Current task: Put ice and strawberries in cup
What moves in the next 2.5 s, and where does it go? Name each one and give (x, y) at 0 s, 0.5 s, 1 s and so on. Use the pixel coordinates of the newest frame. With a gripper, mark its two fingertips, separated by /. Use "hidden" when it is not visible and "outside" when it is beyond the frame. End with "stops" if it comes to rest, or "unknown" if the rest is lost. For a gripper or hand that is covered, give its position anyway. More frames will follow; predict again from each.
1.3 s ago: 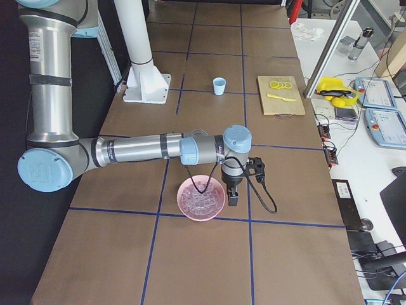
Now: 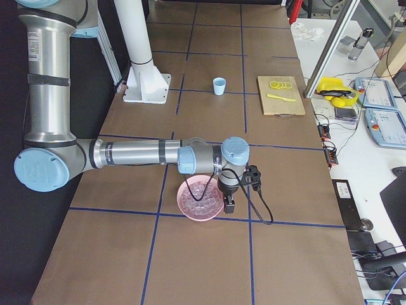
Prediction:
robot's right gripper: (223, 189)/(226, 209) (218, 195)/(221, 217) (223, 194)/(226, 216) (223, 195)/(226, 217) (221, 196)/(224, 218) (221, 197)/(223, 219)

